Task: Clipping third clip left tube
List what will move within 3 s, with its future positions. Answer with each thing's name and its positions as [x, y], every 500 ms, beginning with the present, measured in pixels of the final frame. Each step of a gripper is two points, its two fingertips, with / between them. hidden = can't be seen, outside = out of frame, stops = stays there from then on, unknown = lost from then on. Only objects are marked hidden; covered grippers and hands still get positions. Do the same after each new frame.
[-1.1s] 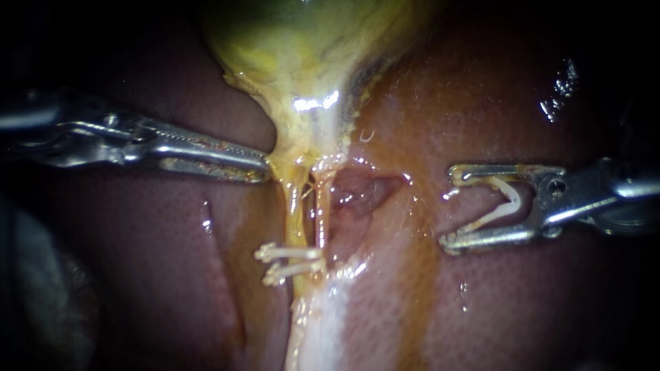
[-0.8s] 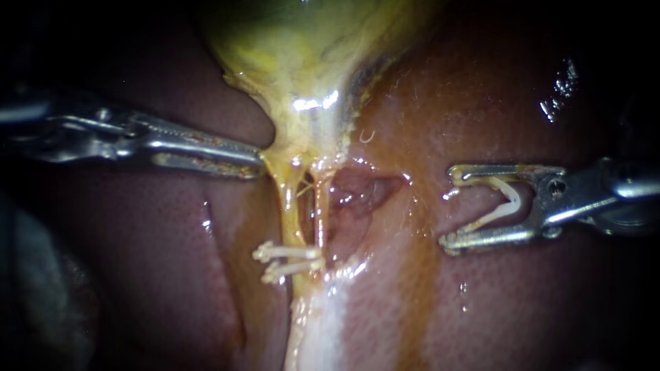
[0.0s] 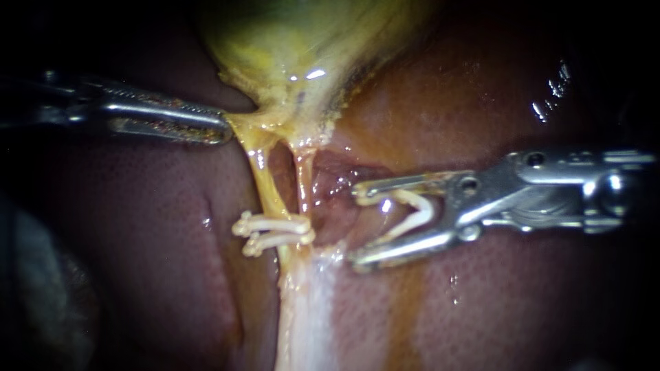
white surgical clip: [399, 222] [322, 198] [301, 185] [266, 178] [255, 163] [258, 156] [261, 148]
yellow duct tube: [270, 198] [270, 198] [271, 198] [273, 198] [277, 193] [279, 191] [281, 189]
right gripper: [354, 192]/[350, 264] [290, 173]/[259, 240] [271, 165]/[255, 214] [230, 161]/[217, 207] [216, 147]/[201, 189] [217, 144]/[208, 173] [218, 142]/[215, 158]

